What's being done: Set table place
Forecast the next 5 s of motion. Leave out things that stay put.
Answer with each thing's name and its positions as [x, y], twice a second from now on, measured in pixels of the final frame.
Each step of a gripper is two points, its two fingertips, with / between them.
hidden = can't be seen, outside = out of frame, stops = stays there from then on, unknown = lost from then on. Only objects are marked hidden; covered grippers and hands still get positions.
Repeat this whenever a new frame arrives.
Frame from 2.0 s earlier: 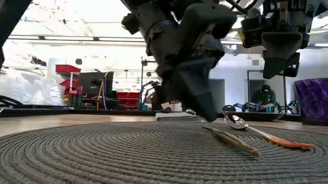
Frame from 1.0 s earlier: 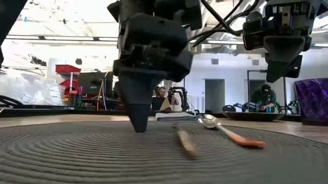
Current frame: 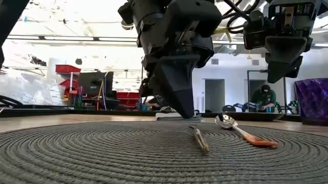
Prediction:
gold knife: [200, 139] [200, 139] [200, 139] [200, 139] [200, 138] [200, 138] [204, 137] [224, 138] [252, 140] stops
left gripper: [190, 119]/[184, 116] [190, 119]/[185, 116] [193, 118]/[186, 114] [197, 118]/[188, 113] [196, 125]/[189, 120] [195, 128]/[191, 124] [193, 128]/[190, 125] [202, 133]/[197, 128] [201, 121]/[194, 117] [184, 90]/[178, 87] [167, 60]/[163, 57]
right gripper: [271, 83]/[276, 79] [273, 85]/[277, 80] [256, 81]/[261, 78] [240, 77]/[245, 75] [240, 77]/[245, 75] [240, 77]/[245, 75] [240, 77]/[245, 75] [240, 77]/[245, 75] [241, 73]/[246, 71] [255, 53]/[259, 50] [268, 33]/[272, 30]

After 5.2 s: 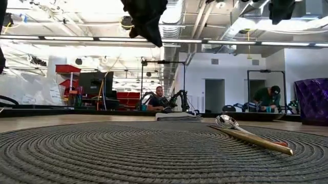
fork with orange handle: hidden hidden hidden hidden hidden hidden hidden hidden hidden [60, 75] [117, 92]
left gripper: [160, 48]/[157, 45] [161, 56]/[158, 53] [164, 83]/[161, 81] [160, 104]/[158, 101] [128, 92]/[126, 88] [51, 85]/[43, 83] [6, 94]/[0, 91] [0, 106]/[0, 103] [30, 93]/[29, 91] [92, 68]/[89, 66] [134, 86]/[131, 86]
right gripper: [274, 25]/[277, 22] [236, 31]/[239, 33] [220, 34]/[223, 42] [220, 37]/[224, 46] [220, 38]/[224, 46] [222, 39]/[226, 48] [223, 40]/[227, 48] [224, 40]/[227, 49] [223, 41]/[227, 49] stops

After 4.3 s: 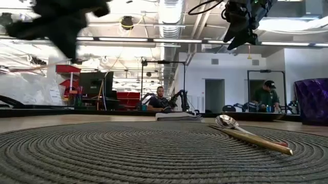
fork with orange handle: [37, 67] [94, 85] [151, 103] [173, 110] [174, 110] [175, 110] [178, 113] [179, 114] [179, 114] [179, 114] [173, 112]
left gripper: [75, 61]/[72, 58] [117, 79]/[114, 78] [159, 97]/[156, 98] [174, 105]/[170, 106] [175, 104]/[172, 105] [175, 104]/[172, 105] [175, 104]/[171, 106] [163, 113]/[161, 112] [148, 118]/[148, 115] [170, 112]/[166, 113] [154, 118]/[153, 116]

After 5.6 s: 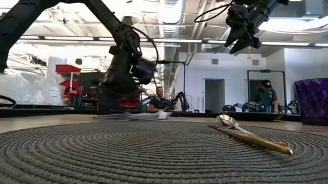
gold knife: [252, 140] [252, 140] [252, 140] [252, 140] [252, 140] [252, 140] [252, 140] [259, 140] stops
fork with orange handle: [143, 110] [104, 106] [97, 111] [97, 111] [97, 111] [96, 111] [64, 112] [32, 111] [28, 111] stops
folded grey napkin: [133, 117] [96, 117] [72, 118] [72, 118] [72, 118] [70, 118] [45, 119] [29, 120] [25, 120] stops
left gripper: [102, 116]/[105, 114] [60, 114]/[65, 113] [15, 118]/[20, 115] [44, 113]/[48, 111] [73, 109]/[75, 106] [72, 114]/[75, 112] [23, 115]/[29, 113] [0, 106]/[0, 105] [20, 84]/[20, 85] [123, 59]/[121, 61] [176, 59]/[175, 62]
right gripper: [224, 47]/[230, 54] [225, 47]/[230, 54] [223, 46]/[228, 53] [223, 45]/[228, 53] [222, 45]/[227, 52] [223, 46]/[229, 53] [223, 46]/[229, 53] [224, 46]/[229, 53] [226, 46]/[232, 54] [231, 52]/[238, 60] [236, 62]/[242, 67]

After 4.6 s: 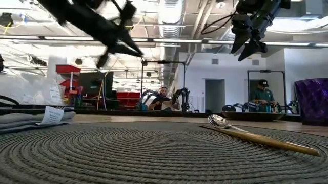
dark plate: [253, 116] [253, 116] [253, 116] [253, 116] [253, 116] [239, 116] [238, 116] [226, 116] [210, 116] [200, 116] [191, 116]
left gripper: [143, 54]/[141, 57] [184, 61]/[183, 63] [202, 70]/[200, 72] [183, 83]/[181, 85] [154, 91]/[152, 90] [139, 90]/[136, 89] [139, 90]/[136, 89] [140, 90]/[137, 89] [141, 90]/[139, 88] [143, 88]/[140, 87] [145, 87]/[142, 86]
right gripper: [232, 54]/[239, 61] [237, 65]/[243, 69] [241, 80]/[246, 82] [245, 104]/[248, 102] [238, 112]/[241, 111] [215, 111]/[218, 109] [215, 111]/[218, 109] [207, 111]/[210, 109] [197, 110]/[200, 108] [200, 112]/[203, 110] [204, 108]/[207, 107]

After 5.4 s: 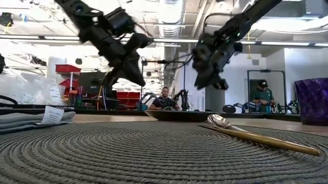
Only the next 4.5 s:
left gripper: [145, 86]/[142, 86] [139, 89]/[135, 92] [138, 95]/[133, 99] [140, 104]/[135, 107] [141, 104]/[137, 108] [142, 103]/[138, 109] [145, 103]/[138, 110] [153, 102]/[143, 110] [153, 108]/[142, 114] [144, 109]/[137, 117]
right gripper: [195, 86]/[198, 89] [206, 94]/[214, 103] [210, 98]/[221, 109] [212, 100]/[221, 111] [209, 108]/[222, 110] [204, 106]/[220, 112] stops

